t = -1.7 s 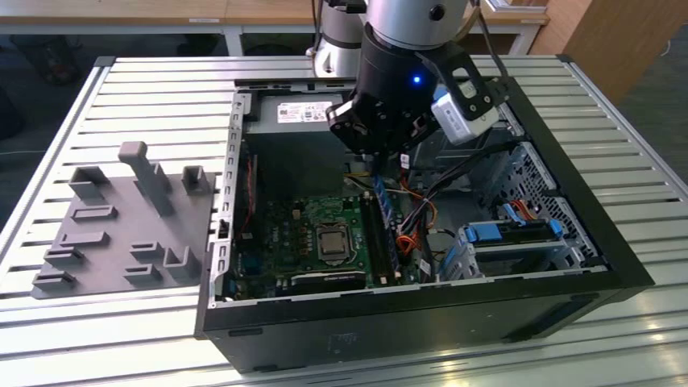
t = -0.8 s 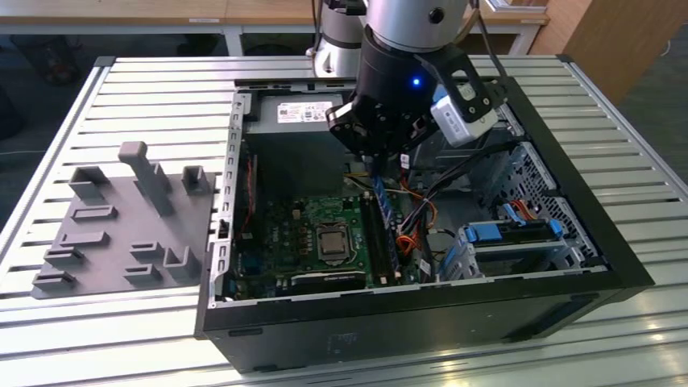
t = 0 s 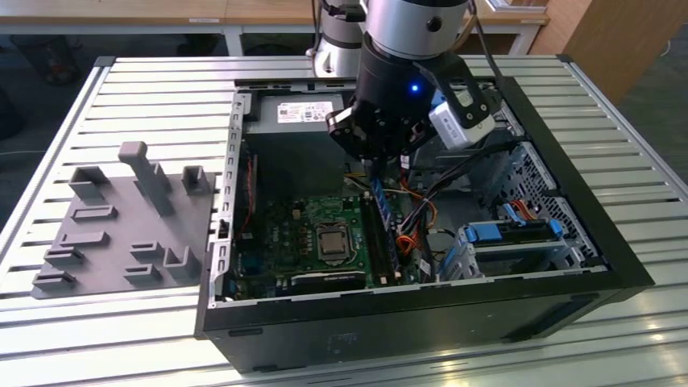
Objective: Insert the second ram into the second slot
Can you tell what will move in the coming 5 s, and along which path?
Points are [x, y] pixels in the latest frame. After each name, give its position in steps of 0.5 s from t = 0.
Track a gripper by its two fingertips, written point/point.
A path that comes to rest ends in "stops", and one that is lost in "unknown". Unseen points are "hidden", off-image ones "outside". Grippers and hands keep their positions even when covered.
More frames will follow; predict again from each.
blue RAM stick: [381, 198] [381, 199] [380, 200] [380, 201] [380, 202] [379, 206] [378, 209] stops
gripper: [377, 175]/[374, 175] [377, 176]/[374, 176] [377, 177]/[374, 177] [377, 177]/[374, 178] [376, 179]/[374, 180] [376, 183]/[373, 183] [375, 186]/[372, 186] stops

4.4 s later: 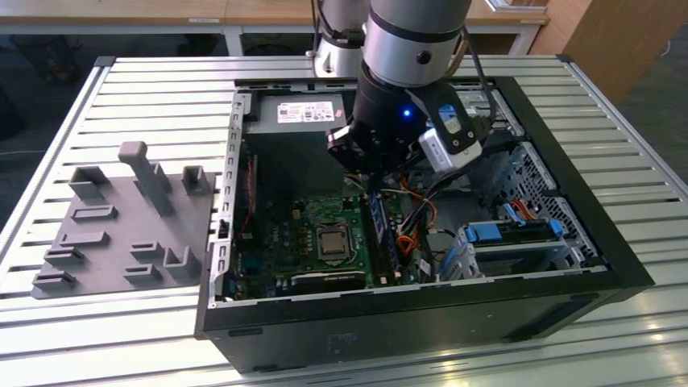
gripper: [374, 188]/[372, 189] [374, 189]/[372, 189] [374, 190]/[372, 190] [374, 191]/[371, 191] [373, 192]/[371, 192] [373, 193]/[371, 193] [374, 194]/[372, 194] [375, 196]/[372, 196] [374, 200]/[371, 200] stops

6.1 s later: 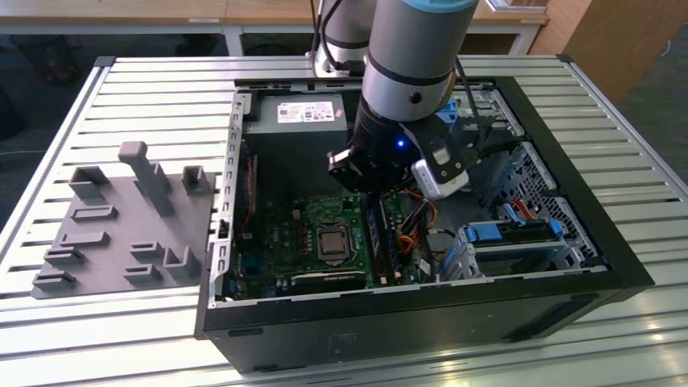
blue RAM stick: [374, 226] [374, 227] [374, 229] [375, 230] [376, 232] [377, 234] stops
gripper: [372, 205]/[370, 205] [372, 206]/[370, 206] [372, 208]/[370, 208] [373, 212]/[370, 212] [375, 213]/[372, 213] [377, 215]/[375, 216] [377, 218]/[374, 219] stops

